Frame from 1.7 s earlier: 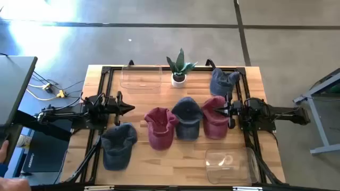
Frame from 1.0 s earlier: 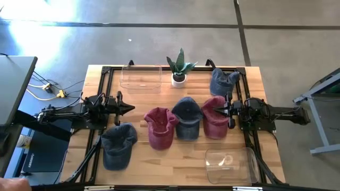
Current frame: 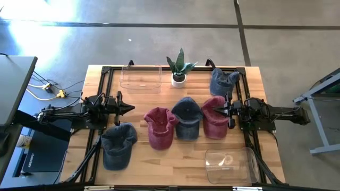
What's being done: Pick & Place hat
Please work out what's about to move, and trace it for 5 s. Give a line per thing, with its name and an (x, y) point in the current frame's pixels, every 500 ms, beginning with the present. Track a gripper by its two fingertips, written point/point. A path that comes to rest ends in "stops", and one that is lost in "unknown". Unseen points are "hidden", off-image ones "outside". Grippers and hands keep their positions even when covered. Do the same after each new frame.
red baseball cap: (161, 128) (161, 128) (161, 128) (161, 128) (161, 128) (161, 127) (161, 126) (160, 125) (158, 123) (154, 118) (147, 118)
robot's left gripper: (135, 109)/(135, 109) (133, 102)/(133, 102) (120, 85)/(120, 85) (143, 102)/(143, 102) (150, 115)/(155, 118) (152, 112)/(159, 114) (152, 105)/(159, 109) (156, 113)/(158, 115) (153, 97)/(153, 97) (156, 111)/(156, 111) (145, 128)/(145, 128)

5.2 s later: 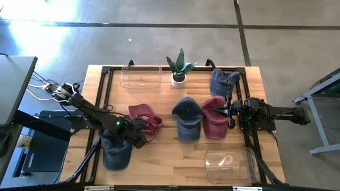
red baseball cap: (145, 119) (142, 122) (148, 121) (154, 120) (159, 120) (164, 120) (165, 118) (164, 108) (165, 101) (170, 102) (171, 105)
robot's left gripper: (140, 131)/(141, 133) (129, 133)/(136, 136) (121, 112)/(128, 110) (127, 114)/(134, 112) (157, 109)/(157, 109) (154, 111)/(154, 111) (149, 99)/(149, 99) (151, 91)/(151, 91) (154, 92)/(154, 92) (163, 96)/(163, 96) (161, 99)/(161, 99)
robot's right gripper: (213, 110)/(213, 110) (213, 110)/(213, 110) (213, 110)/(213, 110) (213, 110)/(213, 109) (214, 108)/(214, 108) (215, 99)/(215, 99) (205, 92)/(205, 92) (187, 98)/(187, 97) (166, 109)/(166, 109) (170, 103)/(170, 103) (164, 104)/(164, 104)

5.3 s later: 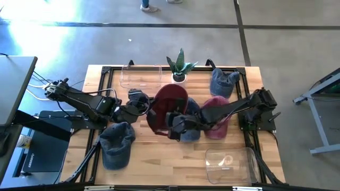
red baseball cap: (167, 109) (166, 111) (167, 111) (168, 113) (163, 123) (159, 128) stops
robot's left gripper: (158, 99)/(158, 99) (158, 99)/(158, 99) (158, 98)/(158, 98) (158, 104)/(159, 104) (153, 115)/(154, 115) (143, 118)/(147, 120) (134, 112)/(140, 115) (126, 119)/(131, 123) (123, 126)/(128, 131) stops
robot's right gripper: (165, 115)/(165, 115) (183, 99)/(185, 94) (178, 107)/(181, 103) (178, 104)/(178, 104) (171, 114)/(171, 114) (167, 117)/(168, 117) (170, 119)/(172, 116) (156, 142)/(155, 135) (151, 148)/(151, 145) (154, 147)/(154, 147) (153, 127)/(153, 127)

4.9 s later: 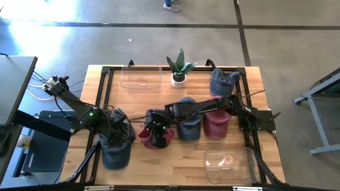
red baseball cap: (157, 131) (159, 124) (158, 123) (158, 122) (159, 121) (160, 120) (163, 119) (165, 117) (163, 120) stops
robot's left gripper: (124, 125)/(129, 130) (130, 130)/(134, 135) (135, 127)/(139, 132) (143, 130)/(146, 134) (140, 124)/(145, 128) (142, 125)/(146, 129) (147, 122)/(150, 125) (147, 122)/(148, 123) (145, 126)/(147, 127) (139, 127)/(142, 130) (147, 125)/(152, 128)
robot's right gripper: (151, 135)/(151, 135) (161, 118)/(162, 118) (164, 122)/(166, 117) (165, 138)/(166, 135) (166, 131)/(166, 131) (173, 128)/(173, 127) (169, 123)/(169, 123) (175, 123)/(175, 122) (165, 129)/(165, 128) (164, 128)/(164, 128) (166, 125)/(166, 125)

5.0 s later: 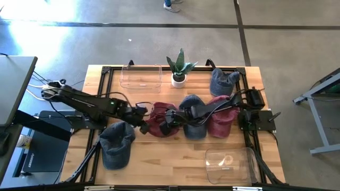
red baseball cap: (163, 120) (166, 117) (165, 117) (165, 118) (163, 123) (162, 127) (162, 128) (162, 129) stops
robot's left gripper: (147, 125)/(152, 128) (151, 121)/(154, 124) (141, 120)/(144, 124) (134, 130)/(137, 134) (135, 127)/(136, 131) (148, 124)/(148, 134) (153, 125)/(153, 135) (149, 131)/(148, 135) (155, 123)/(154, 136) (154, 132)/(153, 135) (153, 133)/(153, 134)
robot's right gripper: (166, 125)/(166, 125) (176, 120)/(176, 120) (171, 137)/(171, 133) (169, 131)/(168, 127) (164, 130)/(164, 130) (161, 131)/(161, 131) (159, 131)/(159, 131) (160, 132)/(160, 131) (160, 131)/(160, 131) (160, 131)/(159, 130) (176, 133)/(172, 125)

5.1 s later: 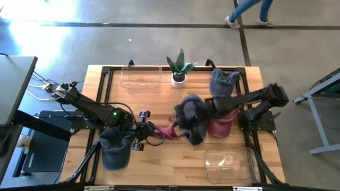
red baseball cap: (161, 131) (160, 129) (158, 130) (159, 129) (161, 132) (164, 138) (166, 143) (167, 145) (168, 145) (169, 145) (167, 143)
robot's left gripper: (153, 133)/(153, 134) (153, 132)/(153, 133) (153, 128)/(153, 128) (153, 128)/(153, 129) (154, 129)/(154, 130) (157, 127)/(156, 134) (155, 133)/(156, 140) (157, 127)/(161, 131) (162, 132)/(163, 134) (162, 131)/(162, 131) (159, 130)/(159, 130)
robot's right gripper: (177, 138)/(172, 129) (181, 141)/(177, 133) (175, 136)/(173, 127) (168, 126)/(166, 117) (168, 137)/(166, 135) (167, 135)/(166, 134) (172, 128)/(172, 125) (176, 132)/(175, 127) (178, 127)/(178, 124) (177, 126)/(176, 122) (171, 134)/(168, 128)

